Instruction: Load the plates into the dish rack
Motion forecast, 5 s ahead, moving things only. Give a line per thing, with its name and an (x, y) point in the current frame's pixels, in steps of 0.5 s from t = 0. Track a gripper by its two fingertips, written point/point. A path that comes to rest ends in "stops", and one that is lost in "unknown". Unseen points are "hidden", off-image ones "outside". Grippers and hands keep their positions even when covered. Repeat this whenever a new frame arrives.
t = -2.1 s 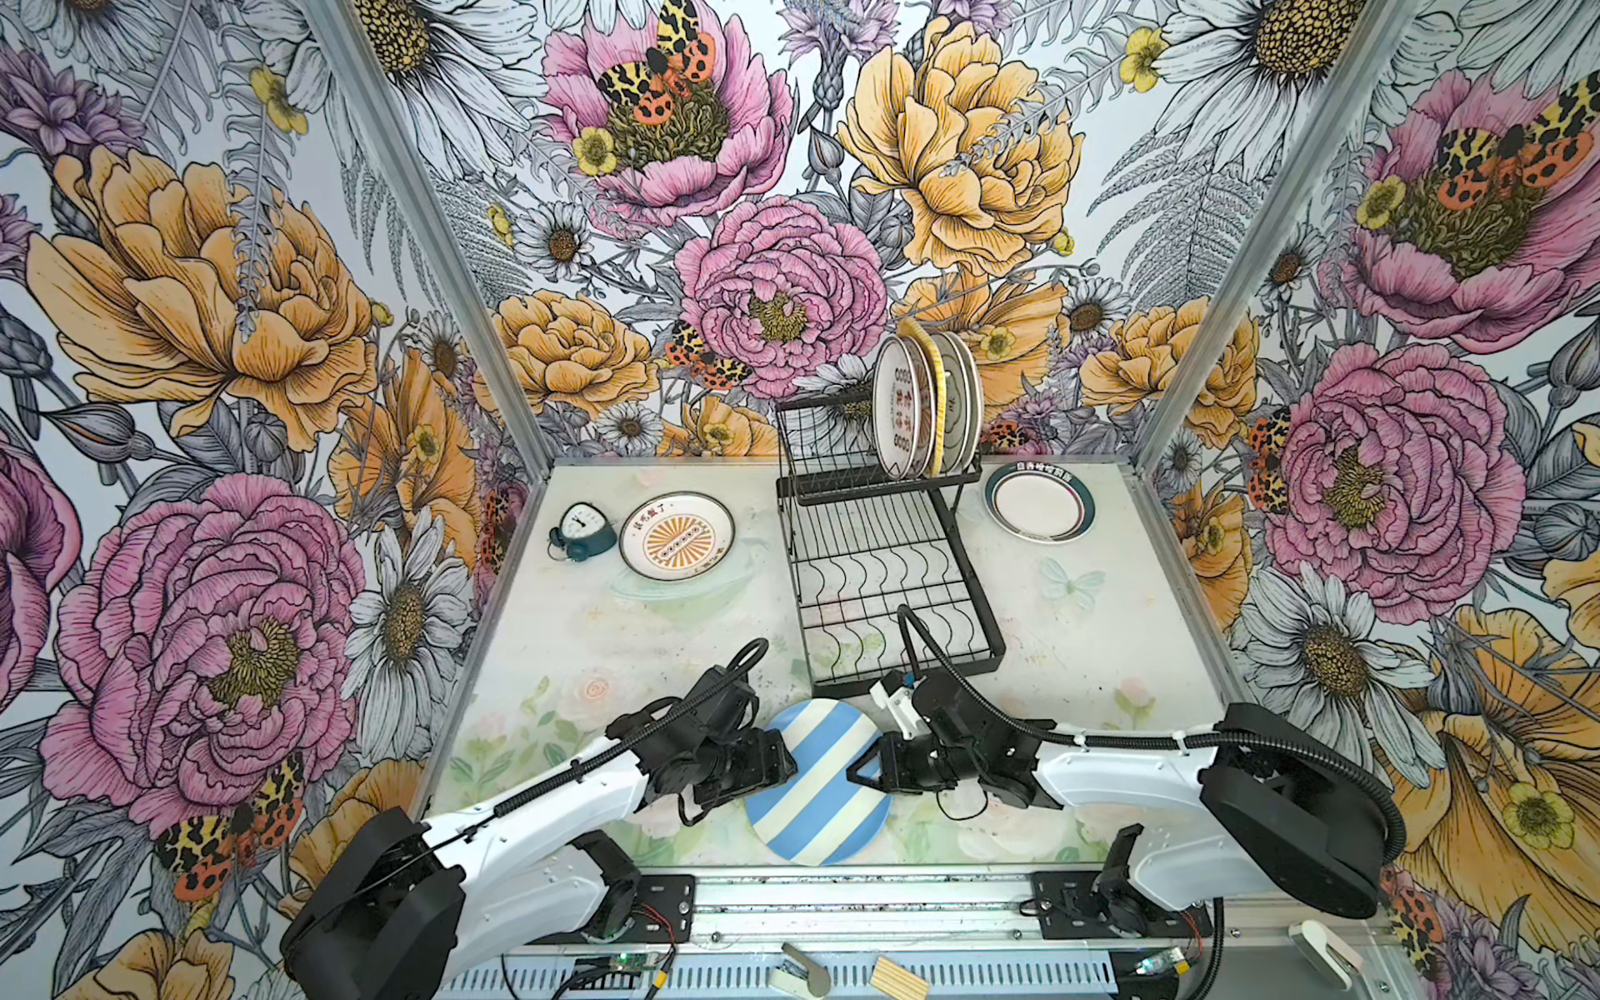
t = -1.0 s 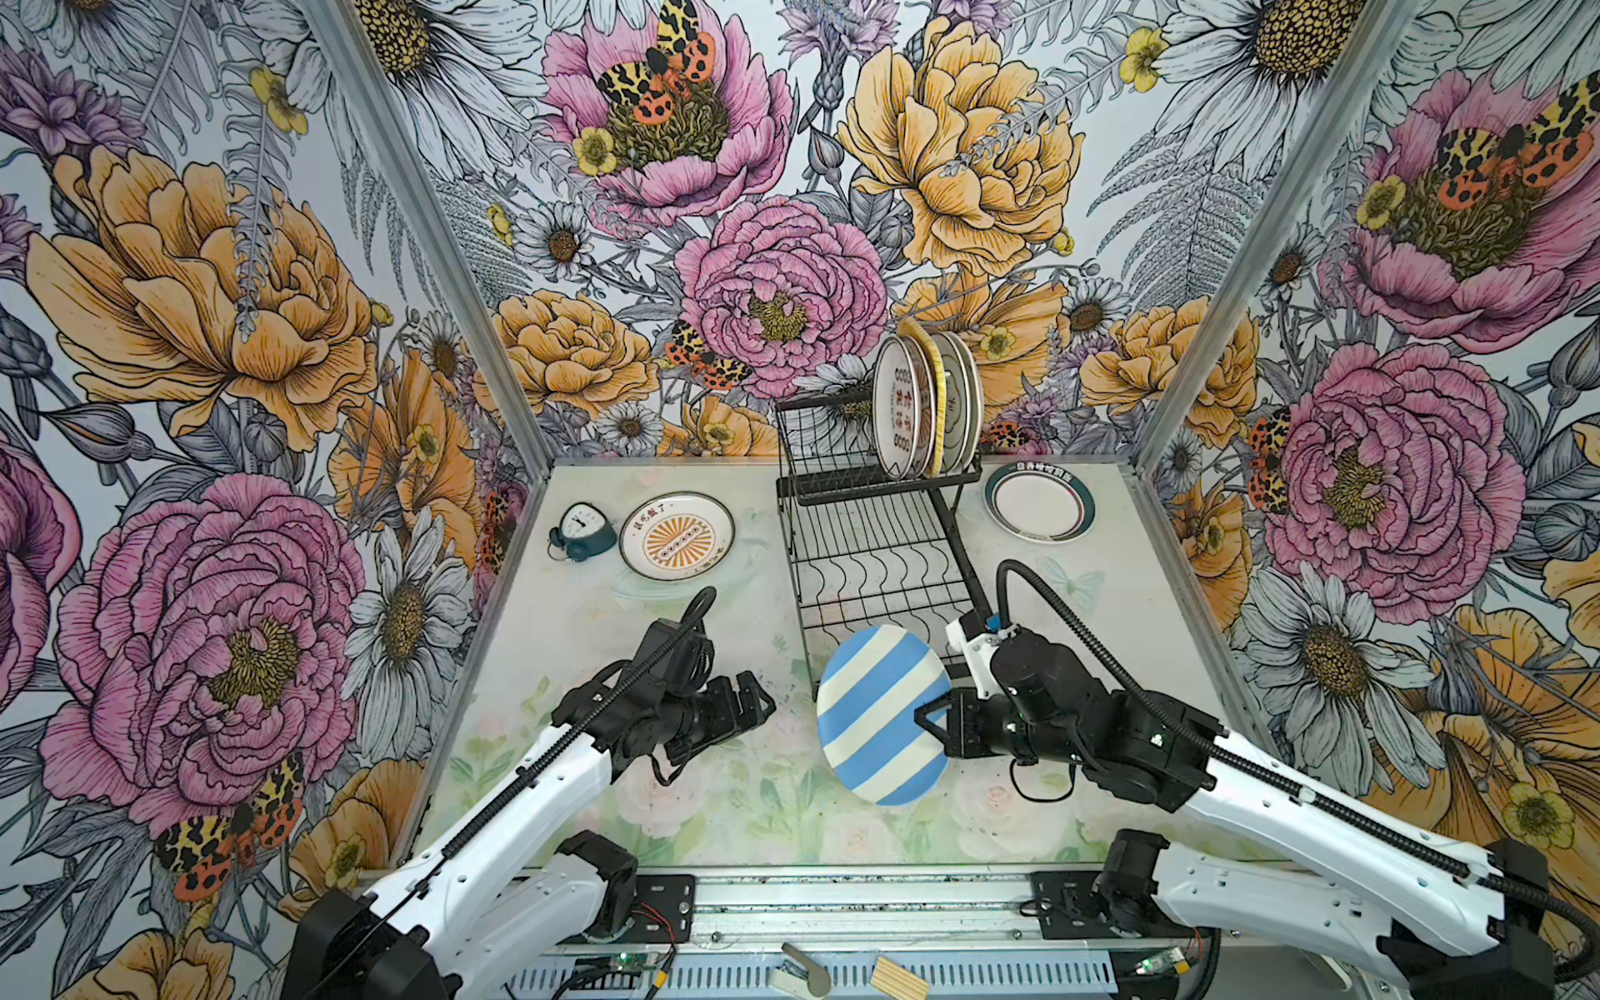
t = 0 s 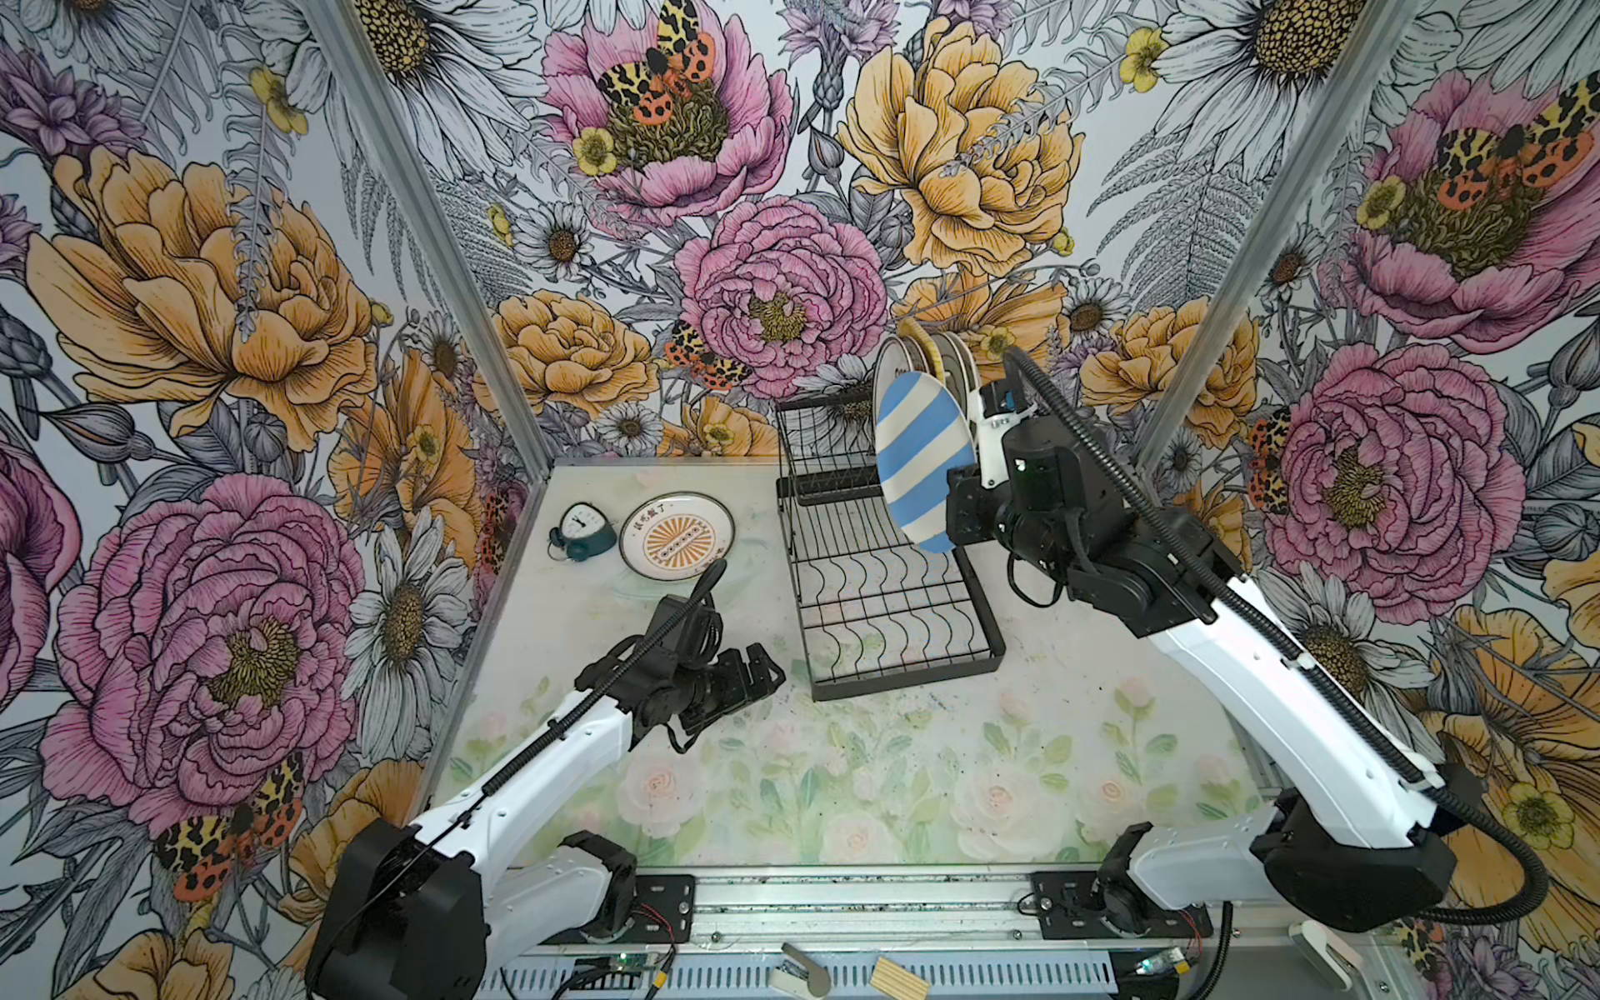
blue and white striped plate: (925, 462) (896, 405) (884, 393) (883, 399) stops
left gripper: (763, 647)/(785, 677) (765, 641)/(789, 671) (763, 636)/(788, 666) (758, 634)/(783, 664) (753, 633)/(778, 663) (747, 630)/(772, 659) (743, 627)/(768, 656) stops
right gripper: (950, 480)/(955, 500) (908, 429)/(915, 445) (886, 416)/(896, 425) (879, 417)/(890, 424) (875, 420)/(888, 425) (874, 422)/(890, 427) (887, 437)/(904, 439) (904, 455)/(925, 454) (955, 489)/(977, 484) (1006, 524)/(1030, 514) (1037, 536)/(1060, 526)

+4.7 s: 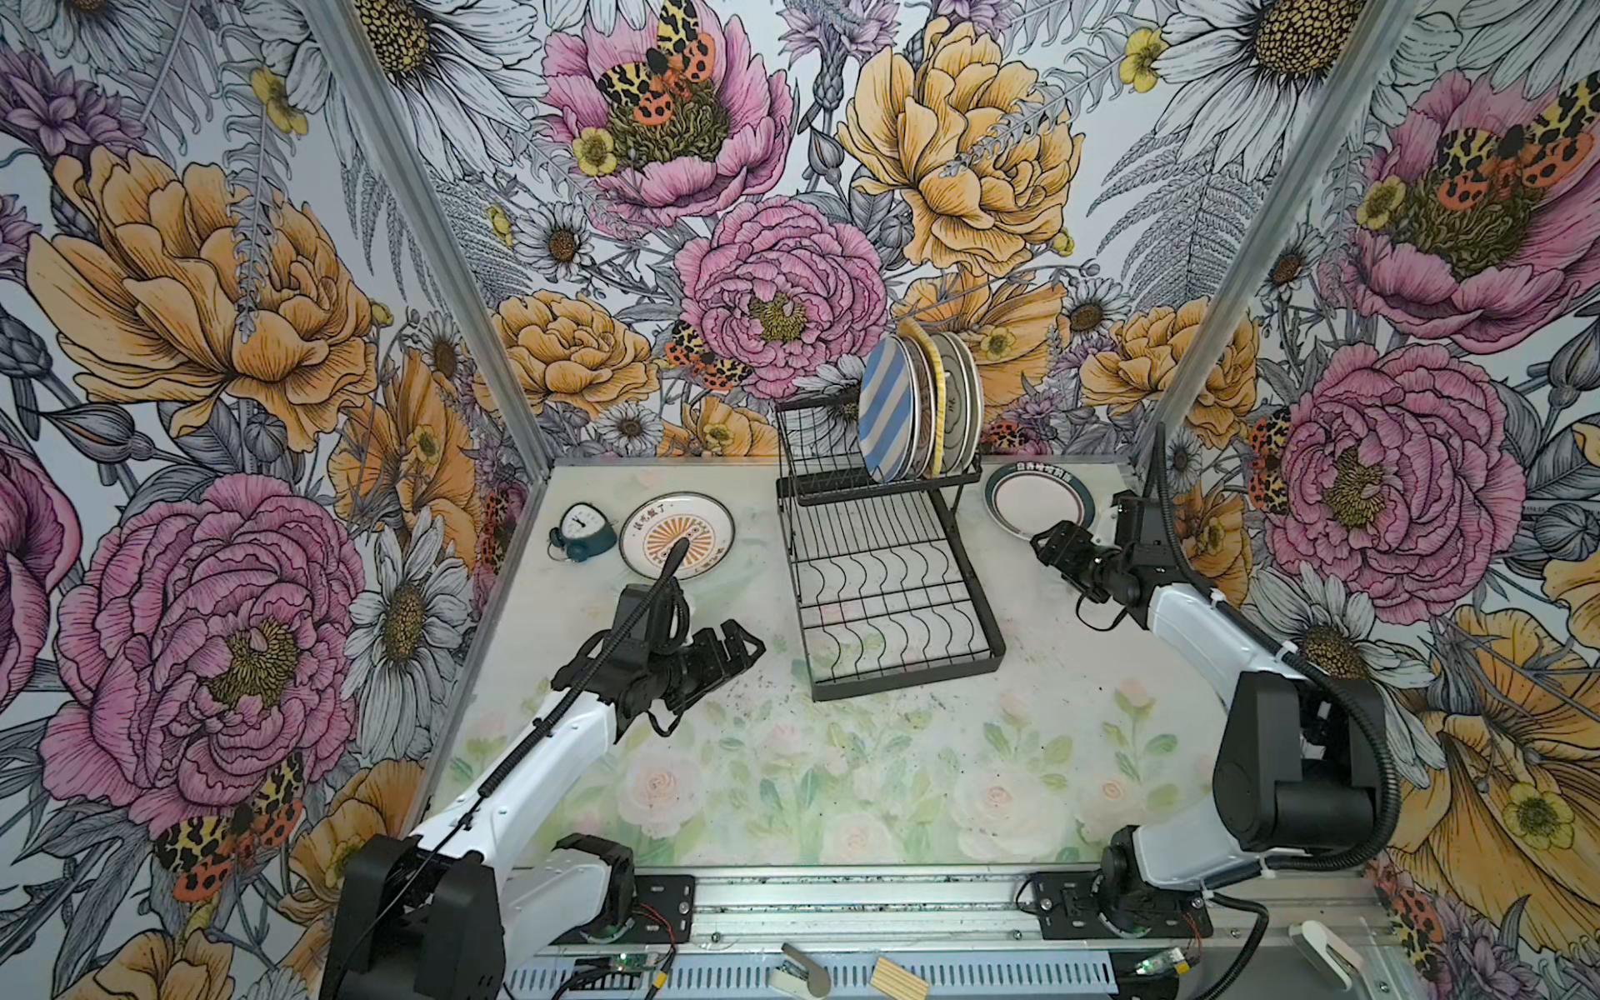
white plate with green rim: (1037, 500) (1037, 500) (1037, 500) (1037, 500) (1037, 500) (1033, 498) (1039, 504) (1050, 523) (1022, 561) (957, 609) (889, 628)
left gripper: (740, 623)/(765, 650) (740, 617)/(766, 644) (740, 612)/(768, 639) (741, 607)/(769, 635) (745, 607)/(772, 635) (747, 605)/(775, 633) (751, 605)/(777, 632) (758, 606)/(785, 634) (772, 611)/(801, 637) (790, 615)/(821, 639) (811, 621)/(830, 633)
right gripper: (1030, 540)/(1055, 527) (1044, 532)/(1065, 525) (1055, 526)/(1071, 523) (1052, 529)/(1067, 527) (1052, 527)/(1065, 527) (1050, 529)/(1061, 529) (1058, 539)/(1068, 538) (1071, 565)/(1081, 561) (1052, 602)/(1062, 597) (1001, 641)/(1011, 636) (943, 644)/(951, 647)

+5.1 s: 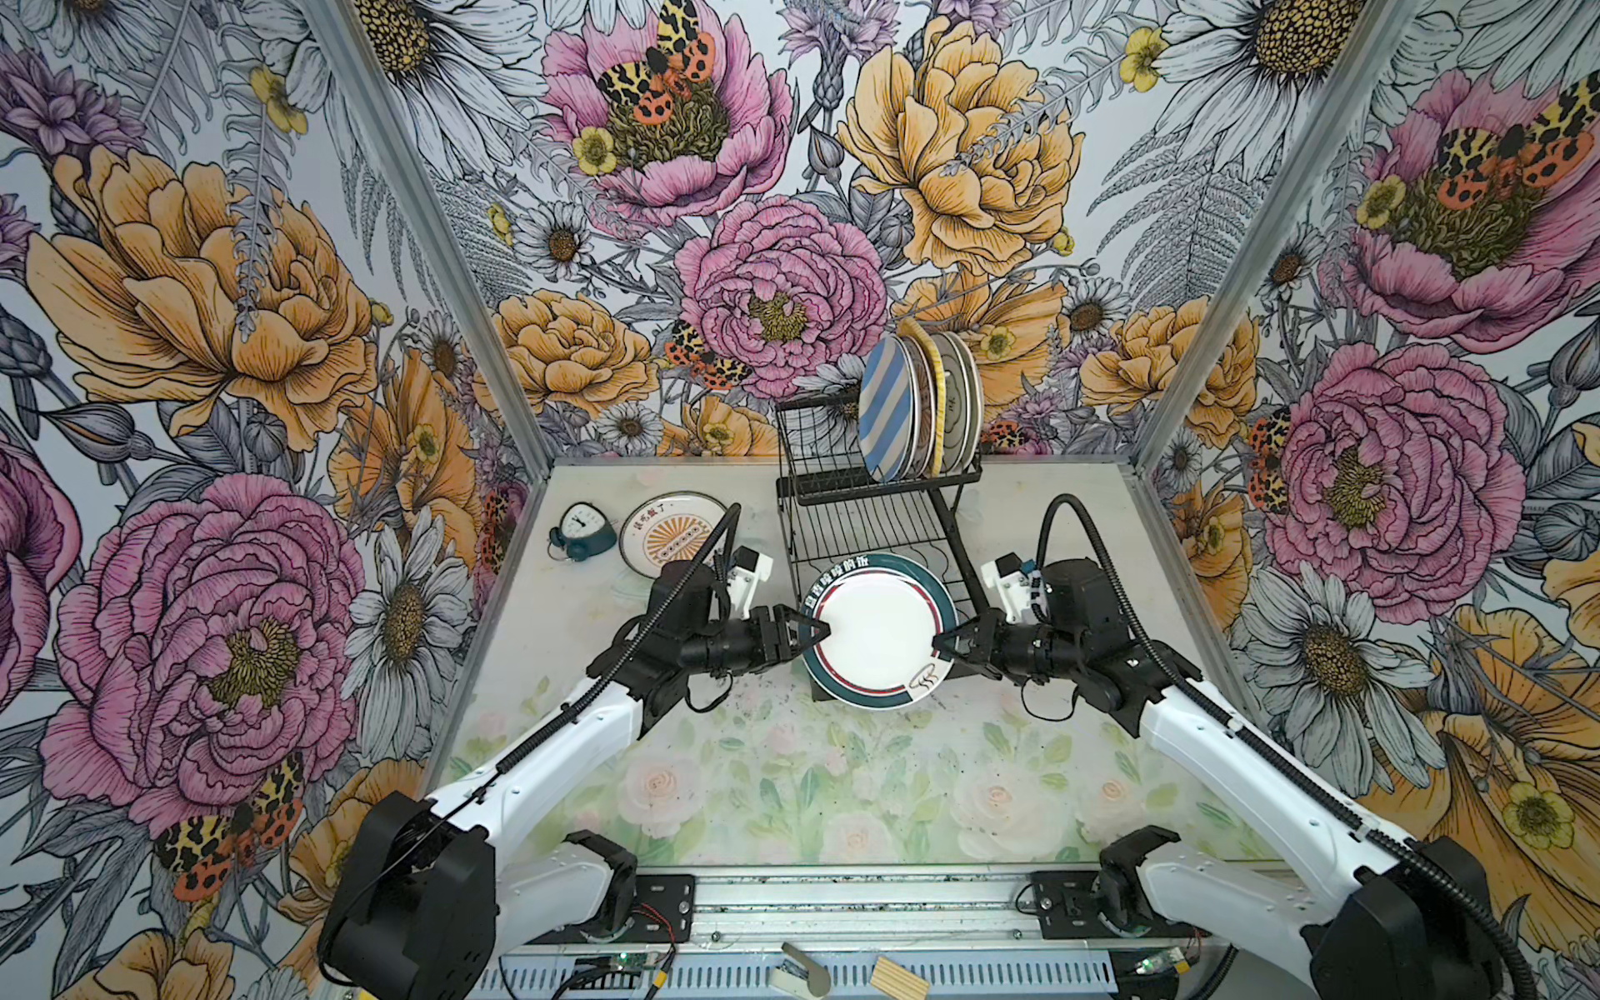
white plate with green rim: (877, 630) (865, 623) (867, 614) (869, 606) (879, 555) (875, 445) (865, 403) stops
left gripper: (815, 623)/(830, 632) (812, 625)/(823, 632) (821, 622)/(829, 629) (829, 619)/(835, 626) (798, 606)/(806, 618) (772, 600)/(788, 610) (763, 605)/(777, 618) stops
right gripper: (932, 642)/(940, 647) (920, 630)/(928, 637) (911, 621)/(918, 628) (901, 611)/(909, 619) (906, 563)/(914, 572) (900, 467)/(908, 482) (865, 425)/(875, 430) (848, 420)/(860, 422) stops

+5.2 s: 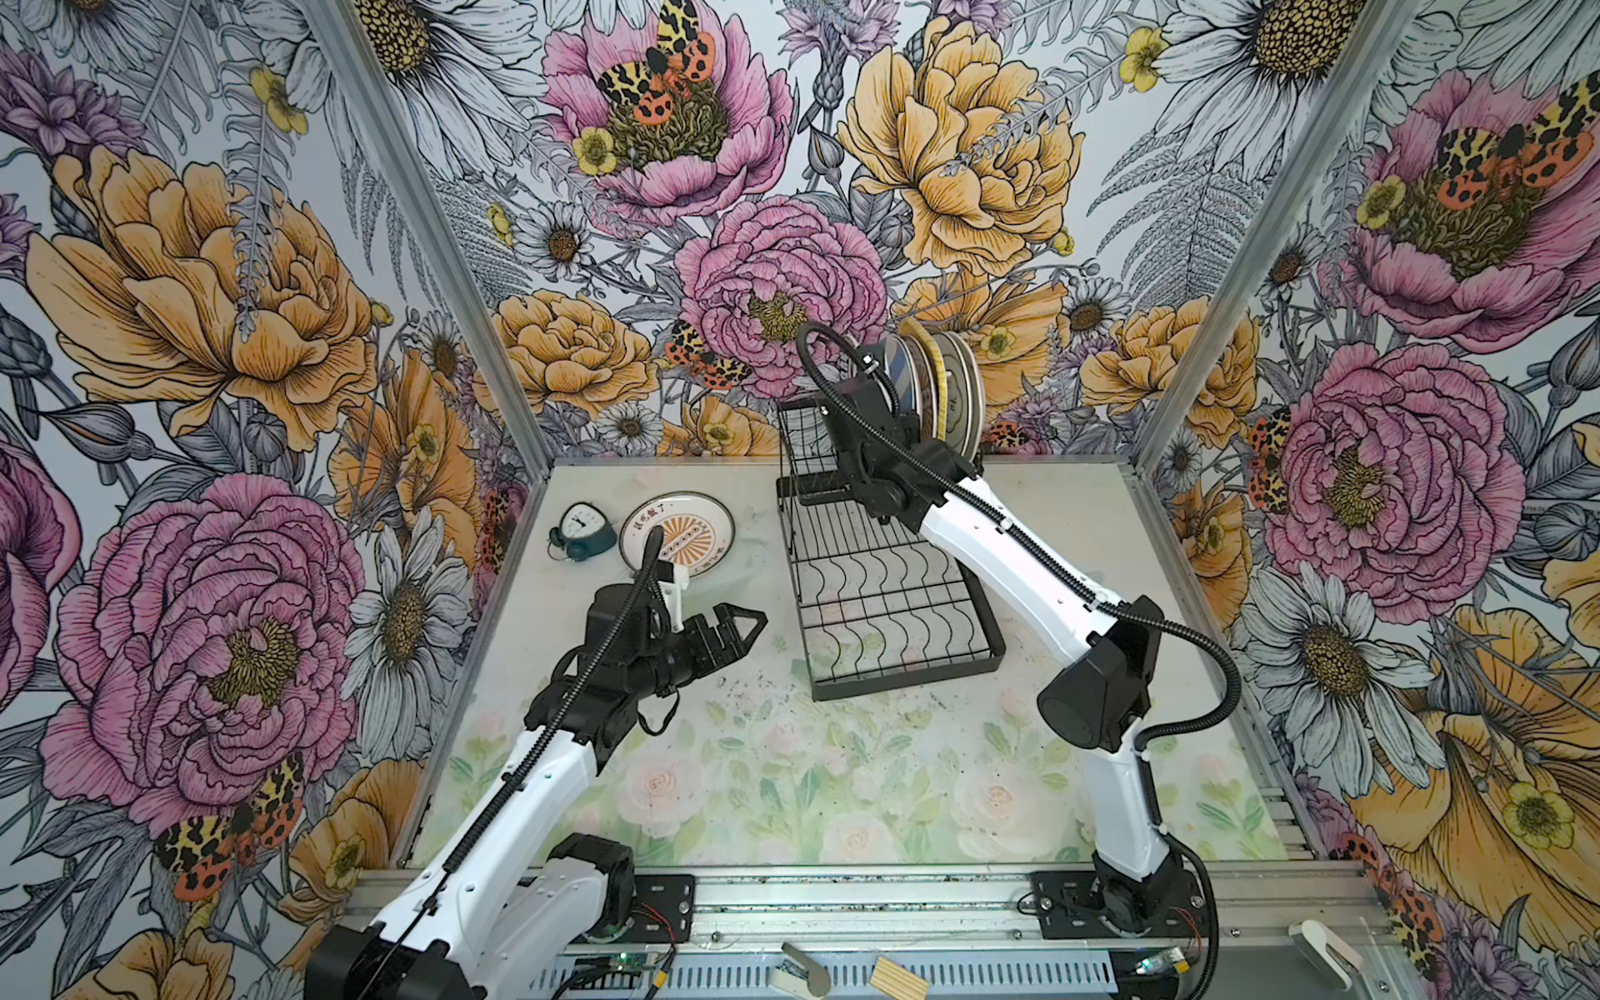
left gripper: (752, 607)/(768, 618) (752, 607)/(768, 618) (752, 607)/(768, 618) (752, 607)/(768, 618) (748, 605)/(763, 615) (711, 595)/(731, 607) (688, 577)/(709, 590) (682, 563)/(700, 578) (676, 557)/(692, 572) (669, 553)/(684, 567) (663, 555)/(677, 567)
right gripper: (843, 425)/(855, 427) (843, 425)/(855, 427) (842, 426)/(855, 428) (835, 430)/(853, 430) (835, 428)/(857, 428) (879, 447)/(900, 446) (915, 518)/(935, 514) (939, 553)/(959, 547) (961, 551)/(984, 541) (973, 547)/(998, 535) (975, 545)/(1000, 533)

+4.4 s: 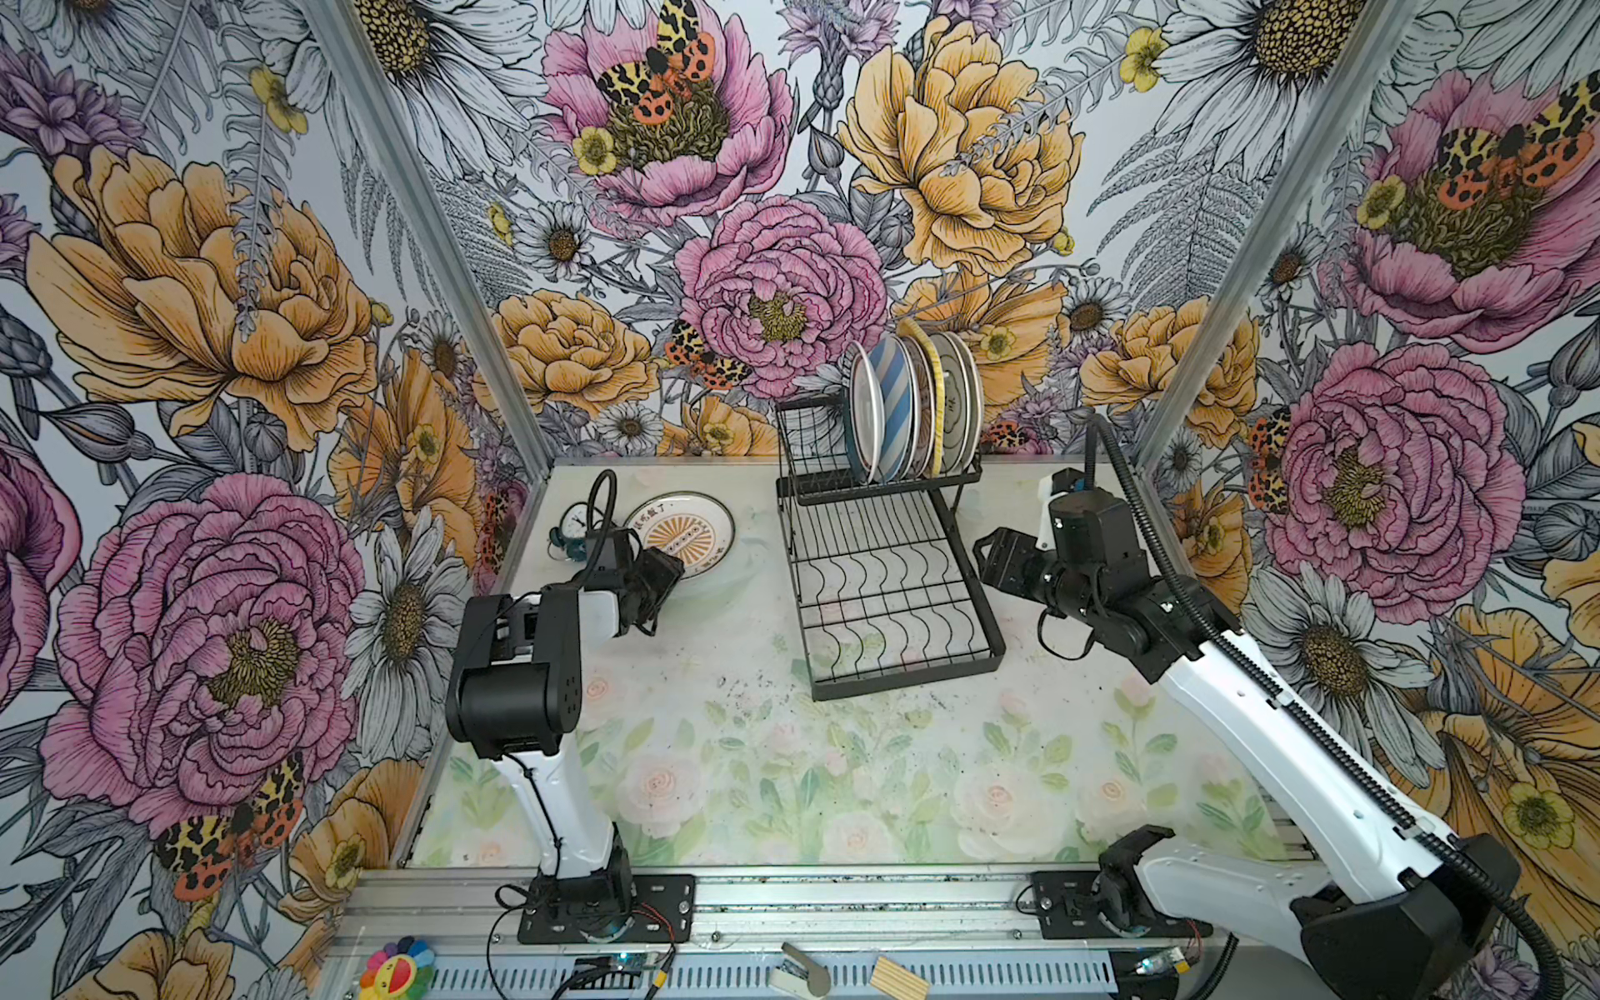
white plate with orange sunburst: (677, 535) (682, 533) (687, 531) (692, 537) (690, 537) (715, 572) (786, 612) (810, 625) (821, 627) (829, 625) (850, 535)
left gripper: (670, 552)/(685, 567) (664, 554)/(678, 567) (659, 556)/(672, 567) (655, 565)/(668, 575) (648, 570)/(655, 577) (665, 602)/(672, 610) (723, 630)/(731, 637) (745, 638)/(751, 646) (754, 638)/(761, 646) (749, 618)/(736, 645) (733, 595)/(706, 631)
right gripper: (972, 547)/(997, 535) (974, 546)/(999, 533) (976, 544)/(1001, 531) (970, 545)/(995, 532) (948, 560)/(975, 545) (895, 585)/(925, 567) (862, 597)/(885, 584) (848, 612)/(863, 609) (845, 618)/(853, 622) (851, 615)/(858, 623) (872, 533)/(880, 542)

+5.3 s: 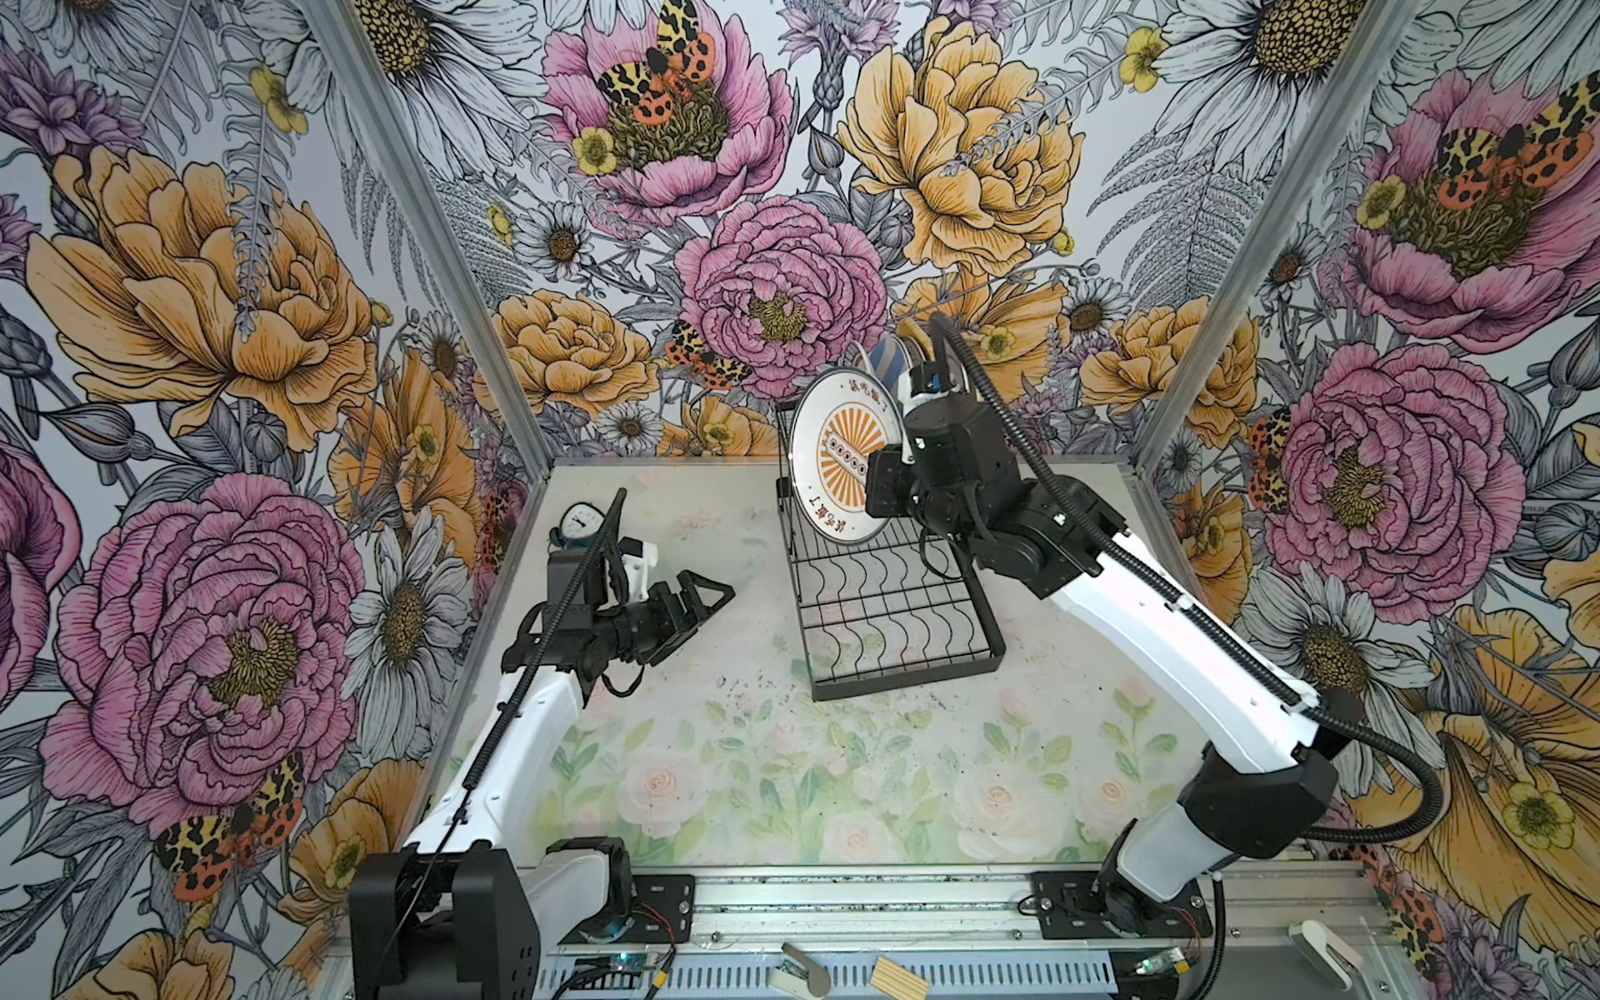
white plate with orange sunburst: (848, 455) (830, 403) (833, 408) stops
right gripper: (868, 465)/(875, 477) (830, 420)/(842, 425) (826, 419)/(839, 422) (822, 417)/(835, 420) (819, 418)/(832, 421) (810, 430)/(825, 430) (809, 430)/(824, 430) (808, 429)/(823, 429) (812, 422)/(830, 422) (807, 428)/(825, 427) (800, 435)/(820, 432)

